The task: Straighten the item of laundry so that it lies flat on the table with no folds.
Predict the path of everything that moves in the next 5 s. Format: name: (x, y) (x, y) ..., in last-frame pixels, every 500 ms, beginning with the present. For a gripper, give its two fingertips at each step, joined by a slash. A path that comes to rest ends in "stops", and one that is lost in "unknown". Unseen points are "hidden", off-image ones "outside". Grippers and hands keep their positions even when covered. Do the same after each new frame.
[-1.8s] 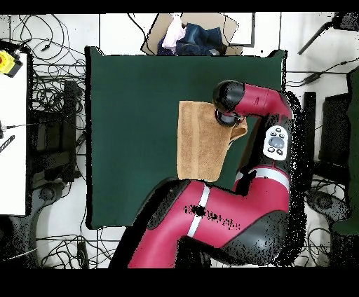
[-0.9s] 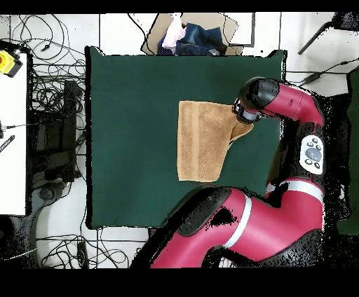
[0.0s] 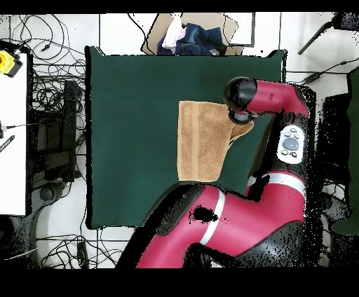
gripper: (240, 116)/(250, 117) (249, 120)/(258, 118) (255, 121)/(264, 118) (264, 120)/(273, 116) (245, 113)/(255, 112) (236, 76)/(244, 80) (239, 64)/(247, 68) (200, 72)/(209, 75) (201, 81)/(210, 83) (208, 88)/(218, 90) (207, 93)/(216, 94)

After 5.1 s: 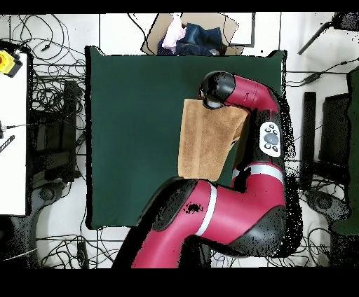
tan towel: (211, 136) (212, 140) (214, 146) (215, 151) stops
gripper: (206, 94)/(215, 95) (203, 108)/(212, 109) (204, 116)/(214, 116) (205, 123)/(215, 124) (207, 130)/(216, 130) (207, 129)/(216, 130) (207, 126)/(217, 127) (208, 125)/(217, 125) (208, 124)/(217, 125) (209, 121)/(218, 122) (216, 83)/(226, 85)

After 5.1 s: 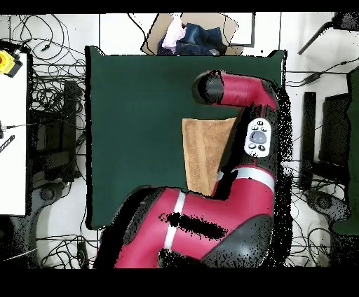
gripper: (224, 74)/(234, 76) (230, 90)/(241, 94) (256, 101)/(269, 103) (278, 102)/(294, 103) (271, 106)/(285, 105) (255, 92)/(267, 92) (238, 92)/(248, 92) (228, 96)/(238, 97) (226, 93)/(237, 93) (218, 79)/(229, 80) (198, 84)/(207, 84)

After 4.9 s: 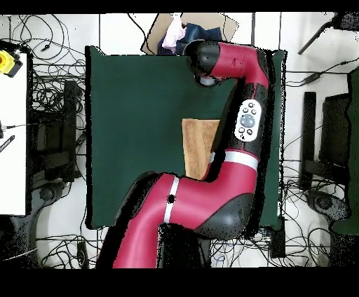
gripper: (203, 80)/(213, 80) (193, 85)/(203, 85) (187, 103)/(196, 103) (184, 113)/(195, 113) (187, 107)/(198, 107) (189, 113)/(200, 113) (187, 120)/(197, 120) (188, 117)/(197, 117) (188, 115)/(197, 115) (189, 114)/(194, 114) (191, 113)/(191, 113)

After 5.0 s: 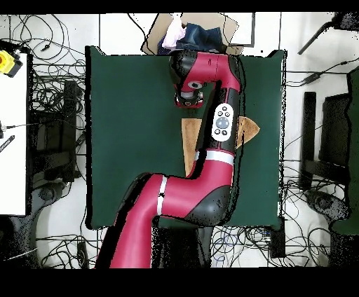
gripper: (191, 113)/(191, 113) (191, 112)/(191, 112) (191, 112)/(191, 112) (189, 110)/(189, 110) (175, 104)/(175, 104) (160, 102)/(160, 102) (155, 98)/(155, 98) (180, 92)/(180, 92) (209, 83)/(209, 83) (232, 77)/(232, 77) (238, 79)/(238, 79)

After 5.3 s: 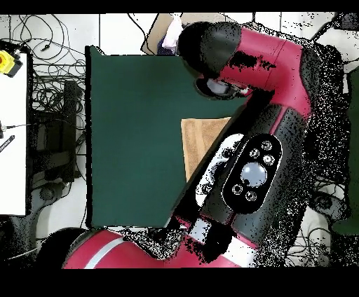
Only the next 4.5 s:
gripper: (240, 94)/(240, 94) (256, 119)/(256, 119) (273, 132)/(273, 132) (269, 141)/(278, 141) (264, 146)/(276, 147) (261, 151)/(273, 150) (249, 153)/(260, 152) (229, 145)/(239, 145) (218, 140)/(229, 143) (220, 143)/(232, 147)

